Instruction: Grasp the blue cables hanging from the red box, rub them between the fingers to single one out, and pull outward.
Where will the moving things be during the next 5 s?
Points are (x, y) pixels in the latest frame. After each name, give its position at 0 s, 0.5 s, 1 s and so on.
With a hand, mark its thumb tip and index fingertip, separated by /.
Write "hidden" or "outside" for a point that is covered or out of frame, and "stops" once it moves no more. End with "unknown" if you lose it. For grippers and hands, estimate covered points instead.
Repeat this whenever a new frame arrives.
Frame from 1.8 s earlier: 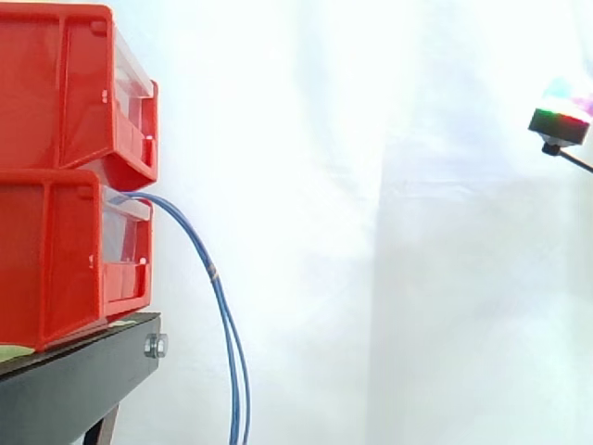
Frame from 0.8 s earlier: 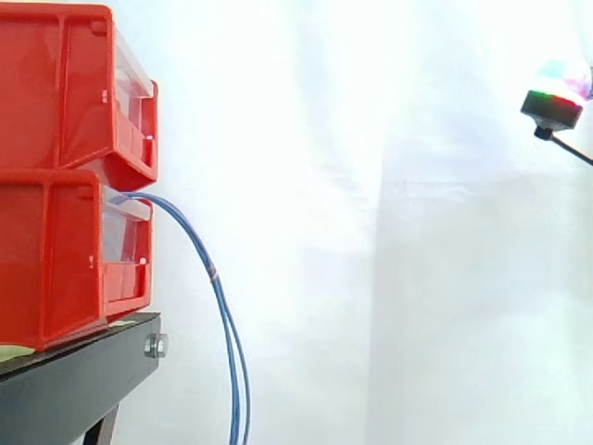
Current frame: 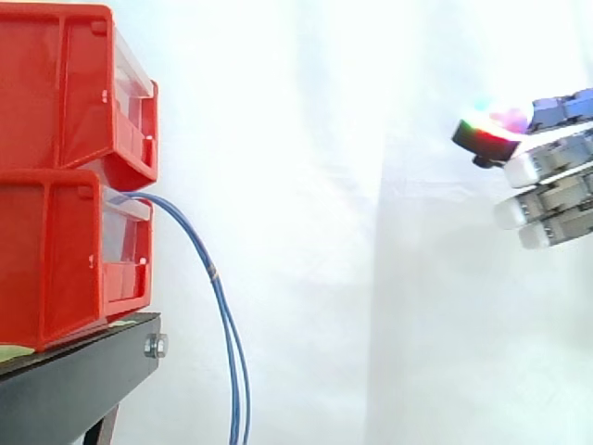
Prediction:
blue cable with tape marker: (219, 286) (219, 286) (219, 286) (219, 286) (219, 286) (219, 286) (221, 286) (224, 287) (227, 287) (234, 286) (239, 286)
blue cable: (217, 287) (217, 287) (217, 287) (217, 287) (217, 287) (217, 287) (219, 288) (222, 289) (225, 289) (232, 288) (236, 289)
blue cable: (216, 289) (216, 289) (216, 289) (216, 289) (216, 289) (216, 289) (218, 290) (221, 290) (223, 290) (230, 290) (234, 290)
five-fingered robot hand: (591, 14)/(484, 115) (573, 51)/(444, 149) (554, 92)/(410, 184) (487, 206)/(361, 310) (397, 298)/(284, 399) (342, 261)/(235, 357) (320, 265)/(220, 352) (303, 278)/(210, 357) (285, 291)/(201, 361) (260, 266)/(188, 331) (245, 261)/(175, 321)

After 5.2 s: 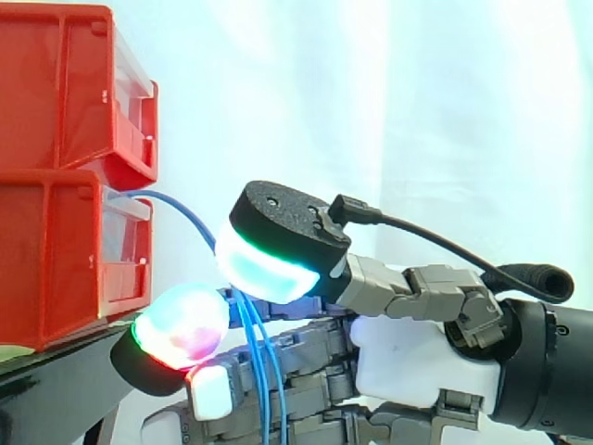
blue cable with tape marker: (240, 286) (257, 280) (257, 280) (253, 282) (254, 280) (266, 280) (287, 257) (290, 251) (290, 251) (298, 244) (304, 227)
blue cable: (236, 289) (253, 282) (254, 282) (250, 284) (252, 283) (264, 281) (283, 257) (286, 252) (287, 253) (296, 246) (298, 228)
blue cable: (234, 291) (251, 284) (252, 284) (249, 285) (250, 284) (263, 282) (282, 258) (284, 253) (285, 253) (294, 246) (296, 229)
five-fingered robot hand: (244, 265)/(172, 324) (261, 240)/(196, 297) (265, 246)/(205, 300) (267, 259)/(211, 311) (260, 247)/(208, 295) (258, 258)/(219, 289) (277, 210)/(233, 260) (274, 222)/(236, 254) (277, 227)/(239, 257) (283, 213)/(242, 247) (284, 200)/(249, 233)

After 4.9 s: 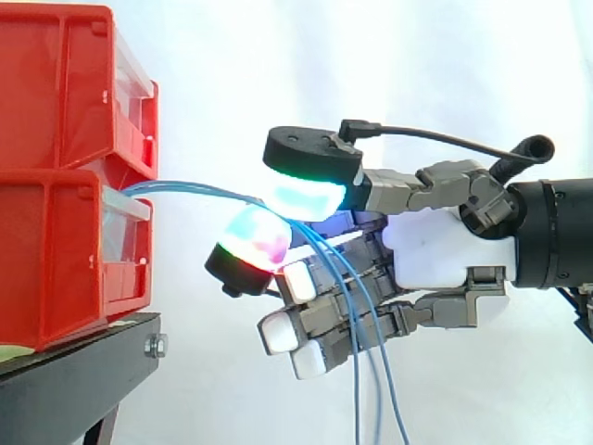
blue cable with tape marker: (304, 228) (304, 220) (306, 204) (304, 204) (307, 203) (305, 207) (304, 209) (307, 210) (305, 207) stops
blue cable: (299, 229) (295, 222) (300, 209) (300, 207) (296, 210) (302, 213) (301, 215) (303, 223) (300, 216) (302, 207) (294, 230)
blue cable: (297, 229) (294, 224) (298, 209) (298, 207) (295, 210) (296, 210) (296, 214) (292, 221) (180, 282) (187, 300) (162, 299)
five-fingered robot hand: (283, 196)/(248, 234) (287, 207)/(250, 229) (290, 185)/(252, 216) (290, 168)/(255, 218) (294, 187)/(258, 217) (303, 184)/(264, 224) (302, 190)/(266, 227) (305, 210)/(269, 229) (309, 202)/(269, 231) (301, 184)/(270, 224) (315, 221)/(271, 218)

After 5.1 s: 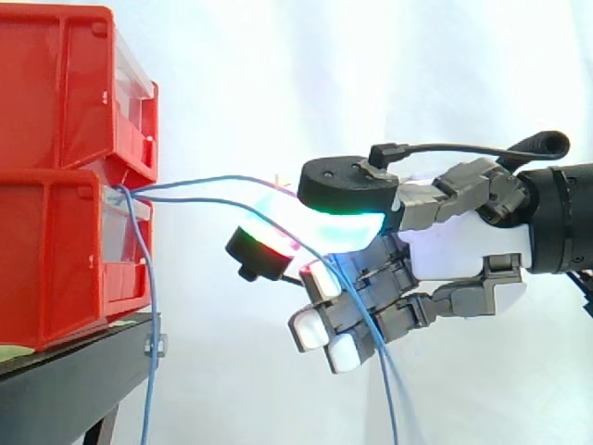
blue cable with tape marker: (308, 205) (307, 196) (306, 191) (306, 205) (306, 200) (306, 200) (308, 198) (317, 187) (315, 200) (317, 167) (314, 148)
blue cable: (292, 236) (252, 262) (218, 284) (208, 292) (212, 290) (214, 289) (214, 289) (208, 293) stops
blue cable: (154, 299) (159, 299) (163, 299) (156, 299) (160, 299) (167, 299) stops
five-fingered robot hand: (319, 232)/(271, 217) (310, 191)/(270, 211) (303, 161)/(271, 209) (304, 172)/(278, 226) (299, 170)/(277, 220) (299, 165)/(276, 219) (306, 163)/(280, 218) (322, 164)/(292, 212) (324, 181)/(298, 226) (312, 139)/(290, 188) (306, 123)/(287, 165)

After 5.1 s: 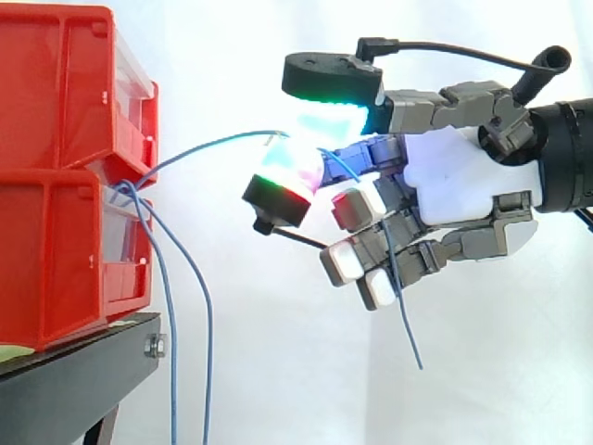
blue cable with tape marker: (313, 146) (314, 156) (316, 191) (316, 236) (317, 281) (318, 299) stops
blue cable: (208, 293) (208, 293) (204, 294) (197, 297) (189, 299) stops
five-fingered robot hand: (305, 121)/(287, 162) (308, 135)/(289, 174) (321, 179)/(300, 217) (341, 236)/(315, 273) (361, 292)/(330, 328) (369, 315)/(336, 350) stops

